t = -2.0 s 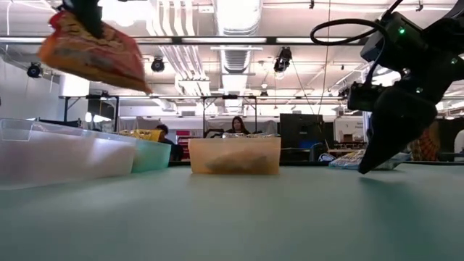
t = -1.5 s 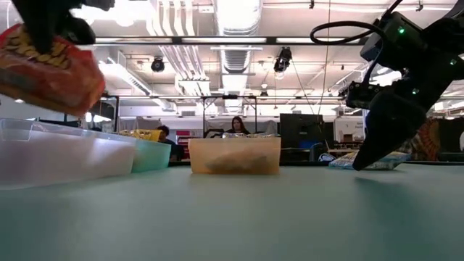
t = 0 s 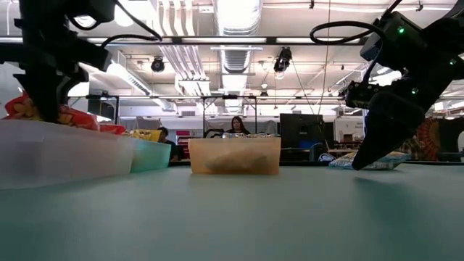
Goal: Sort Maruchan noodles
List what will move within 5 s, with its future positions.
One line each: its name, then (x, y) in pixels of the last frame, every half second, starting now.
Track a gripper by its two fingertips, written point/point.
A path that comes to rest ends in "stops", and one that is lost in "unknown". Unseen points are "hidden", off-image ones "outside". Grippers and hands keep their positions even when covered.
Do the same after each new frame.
red-orange Maruchan noodle packet: (49, 128) (46, 131) (37, 135) (28, 139) stops
robot's left gripper: (55, 122)/(52, 122) (42, 120)/(37, 122) (51, 106)/(55, 107) (92, 91)/(105, 87) (171, 70)/(182, 57) (218, 58)/(229, 38) (248, 15)/outside (246, 5)/outside (246, 2)/outside (247, 1)/outside (250, 8)/outside
robot's right gripper: (356, 170)/(356, 171) (359, 169)/(358, 171) (348, 139)/(345, 142) (408, 119)/(396, 130) outside outside outside outside (437, 156)/(426, 159) (382, 135)/(378, 141) (379, 159)/(384, 159)

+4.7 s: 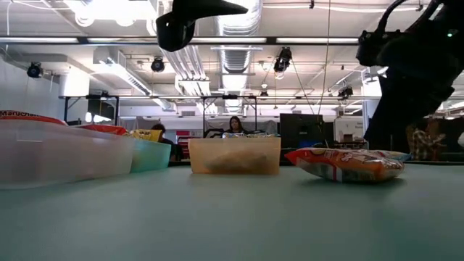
red-orange Maruchan noodle packet: (347, 165) (347, 162) (348, 160) (351, 159) (357, 159) (359, 159) (361, 159) (361, 159) (362, 158) (368, 162) (338, 127)
robot's left gripper: (248, 7)/outside (251, 6)/outside (279, 76)/(293, 54) (303, 98)/(322, 81) (314, 130)/(334, 113) (302, 151)/(332, 130) (318, 160)/(346, 137) (323, 158)/(350, 136) (330, 156)/(348, 140) (338, 152)/(344, 146) (327, 115)/(332, 110)
robot's right gripper: (375, 144)/(377, 146) (386, 167)/(389, 165) (387, 181)/(388, 175) (403, 203)/(397, 194) (405, 208)/(393, 197) (407, 210)/(394, 198) (405, 209)/(392, 198) (402, 207)/(389, 196) (397, 203)/(385, 192) (399, 150)/(387, 145) (402, 142)/(396, 141)

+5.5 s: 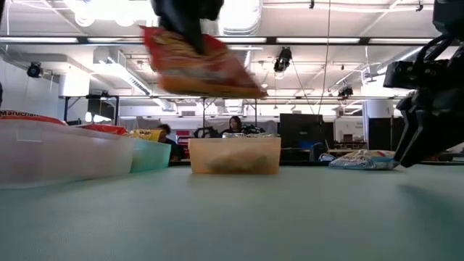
red-orange Maruchan noodle packet: (200, 65) (67, 59) (30, 93) (29, 113) (23, 122) stops
blue and yellow Maruchan noodle packet: (370, 160) (370, 160) (370, 160) (370, 160) (370, 160) (370, 160) (370, 160) (370, 160) (369, 160) (358, 156) (358, 154)
robot's left gripper: (201, 57)/(203, 53) (83, 51)/(82, 49) (29, 76)/(26, 74) (35, 102)/(32, 100) (39, 87)/(34, 80) (124, 46)/(132, 38) (179, 27)/(190, 17) (185, 44)/(195, 37) (187, 50)/(196, 46) (187, 53)/(195, 49) (187, 53)/(195, 50)
robot's right gripper: (410, 170)/(404, 166) (409, 171)/(402, 167) (409, 171)/(402, 167) (409, 171)/(401, 166) (402, 162)/(394, 157) (352, 145)/(353, 140) (345, 143)/(350, 141) (367, 134)/(370, 130) (369, 154)/(373, 151) (342, 151)/(349, 156) (338, 139)/(343, 141)

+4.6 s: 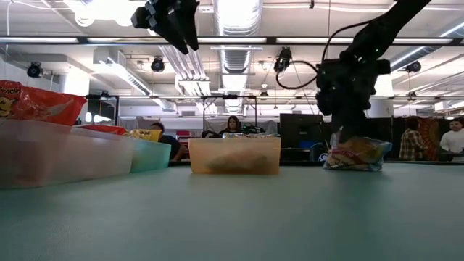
blue and yellow Maruchan noodle packet: (356, 154) (359, 154) (363, 156) (364, 157) (354, 158) (341, 158) (326, 159) (328, 159) (330, 157) (317, 160) (318, 160)
robot's left gripper: (187, 53)/(195, 50) (187, 53)/(195, 50) (187, 53)/(195, 50) (187, 53)/(195, 50) (187, 53)/(195, 50) (199, 53)/(209, 47) (217, 67)/(229, 60) (230, 51)/(242, 42) (254, 34)/(267, 21) (273, 83)/(289, 71) (272, 106)/(289, 97)
robot's right gripper: (335, 139)/(341, 146) (345, 142)/(351, 141) (368, 142)/(372, 138) (378, 158)/(382, 154) (367, 161)/(372, 162) (356, 155)/(359, 160) (350, 148)/(350, 155) (334, 158)/(336, 157) (355, 164)/(352, 166) (351, 159)/(343, 163) (351, 152)/(347, 156)

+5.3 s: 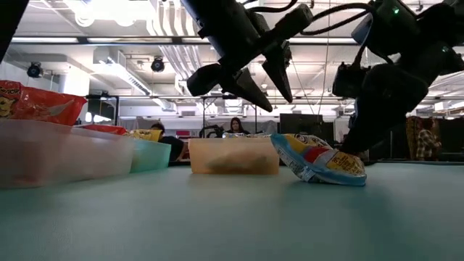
blue and yellow Maruchan noodle packet: (319, 160) (326, 155) (327, 154) (326, 154) (324, 154) (318, 158) (310, 158) (301, 156) (292, 155) stops
robot's left gripper: (272, 108)/(289, 100) (284, 114)/(299, 106) (305, 111)/(318, 98) (293, 130)/(314, 111) (291, 128)/(315, 107) (286, 137)/(311, 115) (276, 148)/(303, 128) (272, 150)/(299, 131) (274, 157)/(300, 135) (274, 158)/(296, 141) (279, 154)/(292, 144)
robot's right gripper: (342, 158)/(341, 162) (349, 170)/(347, 172) (350, 172)/(349, 175) (350, 172)/(349, 175) (348, 171)/(347, 174) (343, 166)/(341, 168) (339, 167)/(336, 168) (319, 176)/(317, 178) (313, 175)/(312, 178) (310, 173)/(309, 175) (309, 165)/(308, 168)

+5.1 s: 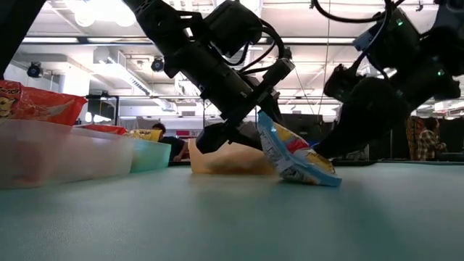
blue and yellow Maruchan noodle packet: (294, 153) (299, 150) (295, 140) (292, 128) (274, 121) (237, 121) (232, 128) (234, 133) (238, 136) stops
robot's left gripper: (281, 154)/(292, 144) (289, 144)/(294, 140) (289, 123)/(293, 120) (298, 105)/(298, 105) (280, 97)/(280, 96) (229, 108)/(229, 108) (235, 115)/(235, 115) (234, 126)/(235, 123) (237, 112)/(241, 105) (214, 98)/(215, 91) (173, 70)/(175, 60)
robot's right gripper: (313, 161)/(312, 163) (328, 136)/(326, 140) (339, 146)/(337, 148) (342, 149)/(340, 151) (344, 152)/(343, 154) (341, 152)/(341, 153) (340, 151)/(340, 153) (340, 151)/(341, 153) (340, 148)/(339, 148) (337, 130)/(337, 130) (324, 109)/(326, 109)

